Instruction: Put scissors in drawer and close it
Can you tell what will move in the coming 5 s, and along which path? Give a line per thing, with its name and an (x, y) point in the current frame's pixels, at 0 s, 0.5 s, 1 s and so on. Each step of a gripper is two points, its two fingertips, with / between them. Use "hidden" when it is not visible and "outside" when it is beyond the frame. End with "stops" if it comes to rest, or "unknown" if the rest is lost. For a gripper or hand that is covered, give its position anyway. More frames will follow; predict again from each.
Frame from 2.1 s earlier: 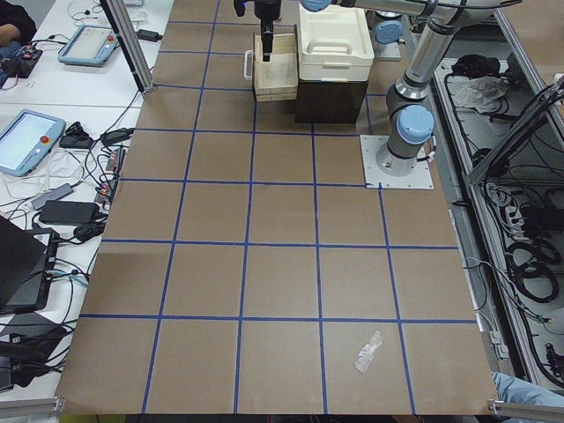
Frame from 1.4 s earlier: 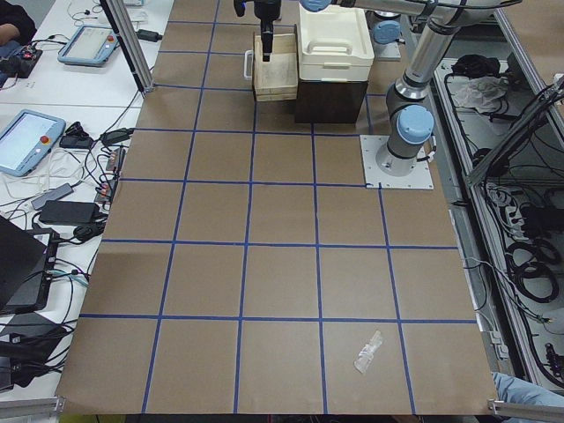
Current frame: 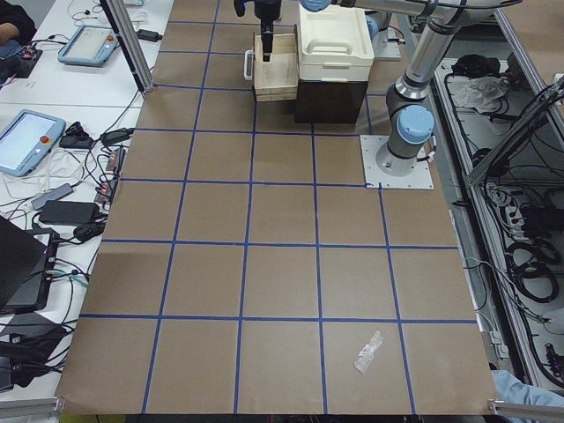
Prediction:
robot's right gripper: outside outside (268, 4)/(283, 1) (268, 8)/(282, 6) (267, 10)/(281, 8) (269, 11)/(280, 9) (271, 11)/(278, 10) (271, 10)/(276, 9) (265, 2)/(271, 1) outside outside

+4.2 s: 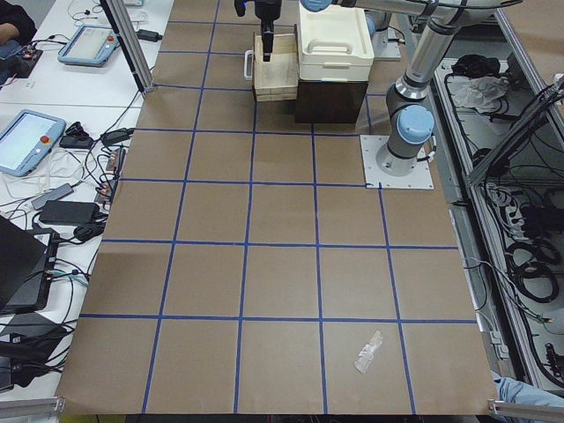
orange-handled scissors: hidden hidden hidden hidden (262, 30) (265, 41) (268, 52) (271, 59) (276, 63) (276, 68) (277, 71)
robot's right gripper: outside outside outside (258, 10)/(265, 9) (258, 33)/(266, 33) (261, 50)/(268, 49) (264, 55)/(272, 55) (269, 59)/(276, 59) (272, 63)/(280, 62) stops

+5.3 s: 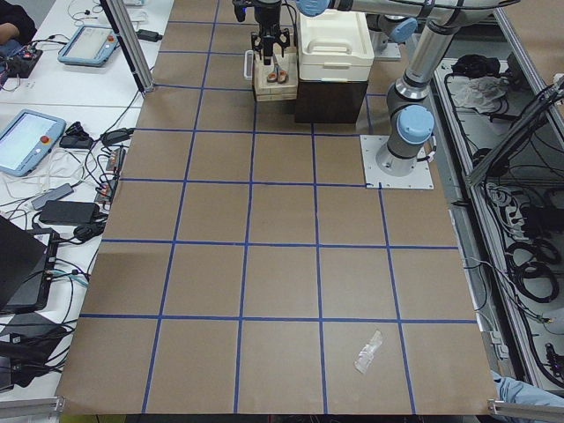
orange-handled scissors: (277, 71) (277, 71) (277, 71) (277, 71) (277, 71) (277, 71) (277, 71) (278, 71) (280, 70) (288, 70) (293, 70)
wooden drawer with white handle: (275, 67) (275, 67) (275, 67) (275, 67) (275, 67) (275, 67) (275, 67) (276, 67) (279, 67) (286, 66) (294, 66)
robot's left gripper: (267, 65)/(266, 49) (268, 67)/(263, 50) (264, 66)/(259, 49) (246, 71)/(245, 54) (228, 72)/(228, 56) (223, 74)/(222, 59) (231, 76)/(230, 62) (240, 78)/(240, 64) (246, 75)/(244, 61) (255, 74)/(252, 61) (263, 73)/(259, 60)
robot's right gripper: (263, 61)/(280, 59) (252, 25)/(274, 23) outside outside outside outside stops

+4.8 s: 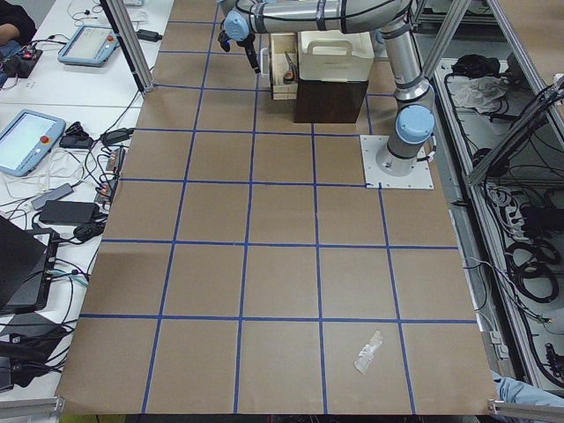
wooden drawer with white handle: (292, 66) (299, 66) (306, 65) (312, 65) stops
robot's left gripper: (260, 73)/(256, 60) (269, 74)/(265, 62) (276, 73)/(271, 61) (281, 73)/(277, 62) (287, 72)/(282, 61) (284, 71)/(280, 59) (272, 68)/(269, 54) (260, 54)/(263, 39) (257, 49)/(260, 32) (266, 58)/(268, 40) (262, 58)/(263, 41)

